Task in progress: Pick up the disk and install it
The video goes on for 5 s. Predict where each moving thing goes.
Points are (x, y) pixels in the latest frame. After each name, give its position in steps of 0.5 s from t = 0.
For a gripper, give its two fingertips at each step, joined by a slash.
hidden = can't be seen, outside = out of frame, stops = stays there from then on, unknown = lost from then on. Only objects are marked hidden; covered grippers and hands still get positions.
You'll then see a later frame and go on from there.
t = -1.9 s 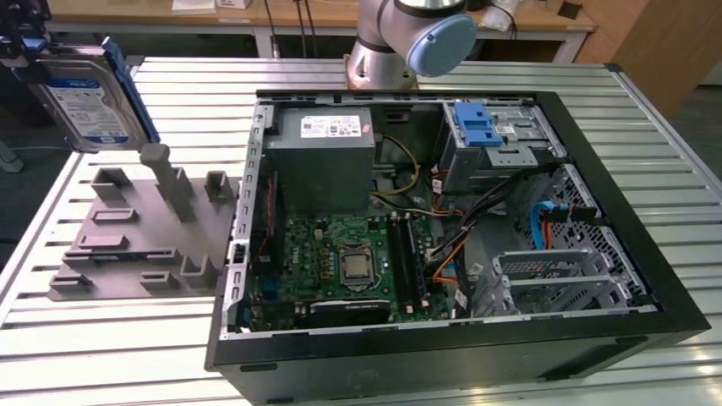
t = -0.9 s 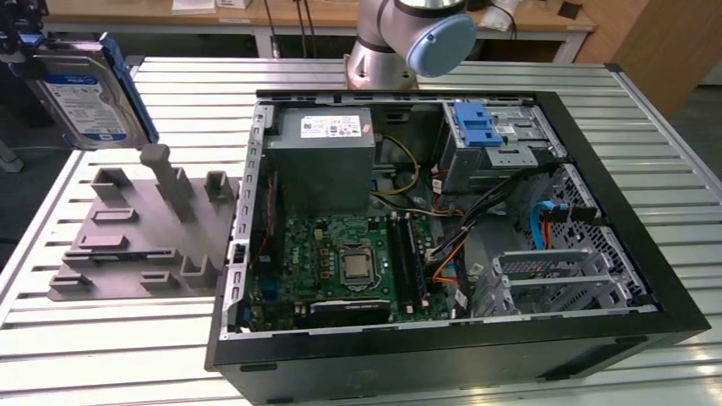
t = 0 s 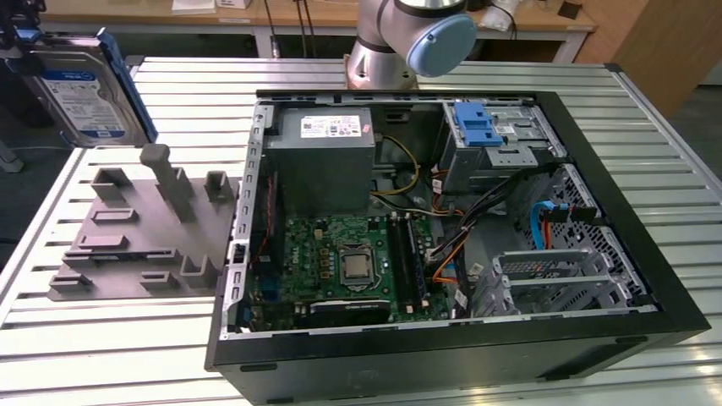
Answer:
hard disk in blue caddy: (85, 91) (83, 90) (82, 89) (80, 87) (79, 84) (77, 83) (76, 81) (76, 79) (74, 76) stops
robot gripper: (27, 70)/(34, 60) (26, 68)/(32, 58) (24, 66)/(31, 56) (23, 64)/(30, 54) (21, 62)/(28, 51) (20, 59)/(26, 49) (18, 57)/(25, 47) (17, 55)/(24, 45) (15, 52)/(22, 42) (13, 50)/(20, 39) (12, 47)/(18, 37)

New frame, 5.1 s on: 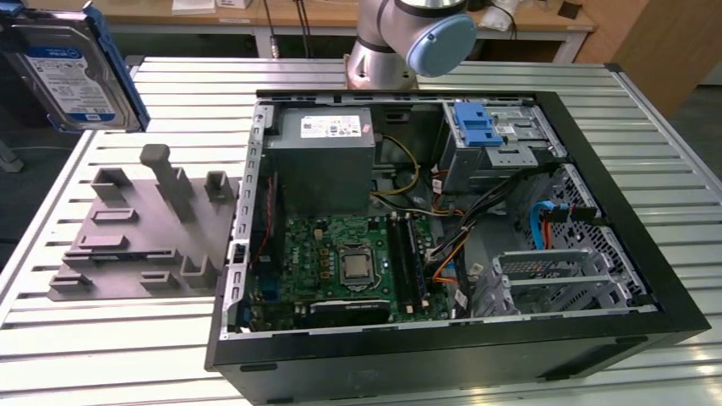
hard disk in blue caddy: (71, 71) (70, 69) (69, 68) (67, 64) (65, 60) (63, 57) (61, 54) (59, 50) (57, 47) (55, 44) (52, 39)
robot gripper: (11, 46)/(18, 36) (10, 45)/(16, 34) (8, 43)/(15, 33) (5, 39)/(12, 29) (3, 35)/(10, 25) (1, 32)/(8, 21) outside outside outside outside outside

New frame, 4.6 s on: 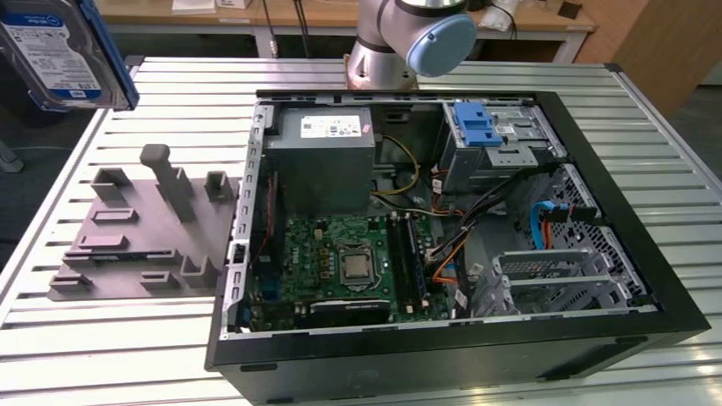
hard disk in blue caddy: (54, 43) (52, 38) (49, 34) (46, 29) (42, 23) (39, 18) (37, 15) (38, 17) (39, 20) (40, 23) (42, 25)

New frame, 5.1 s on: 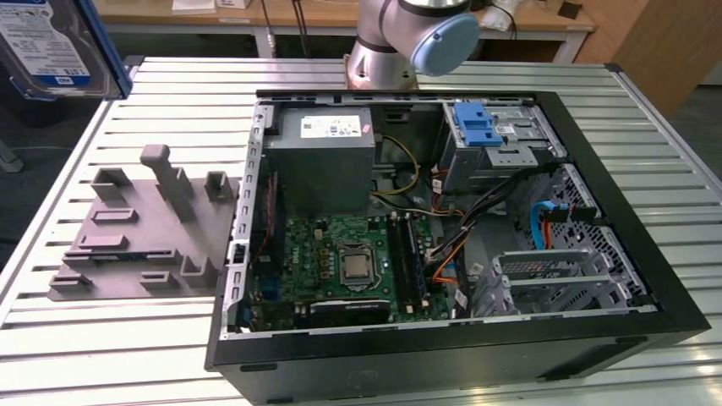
hard disk in blue caddy: (42, 26) (44, 27) (46, 27) (49, 28) (50, 28) (51, 28) (53, 28) (55, 28) (60, 28) stops

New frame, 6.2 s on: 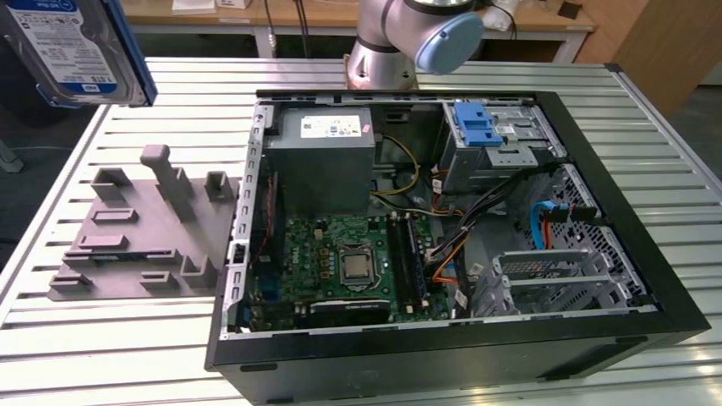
hard disk in blue caddy: (69, 33) (72, 35) (74, 38) (77, 43) (81, 47) (89, 50) (99, 52) (111, 54) (122, 56) (132, 57) (143, 58)
robot gripper: outside outside outside (4, 9)/(12, 0) (5, 13)/(13, 3) (13, 17)/(21, 6) (23, 20)/(31, 9) (35, 22)/(43, 12) (47, 23)/(55, 13) (59, 24)/(67, 14) (71, 25)/(78, 15)

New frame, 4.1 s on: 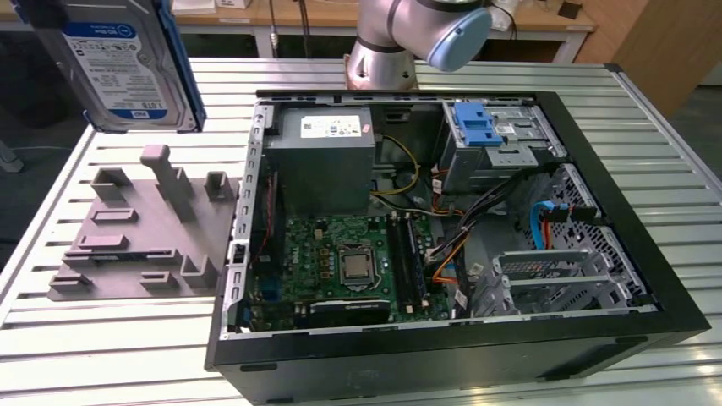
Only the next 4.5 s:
hard disk in blue caddy: (124, 56) (135, 57) (146, 58) (157, 59) (168, 59) (178, 59) (190, 59) (203, 59) (211, 59) (218, 59)
robot gripper: (50, 24)/(58, 14) (62, 24)/(69, 14) (74, 25)/(81, 15) (86, 26)/(92, 16) (98, 26)/(105, 16) (111, 26)/(117, 16) (124, 26)/(130, 16) (139, 27)/(145, 17) (149, 27)/(154, 17) (158, 27)/(163, 17)

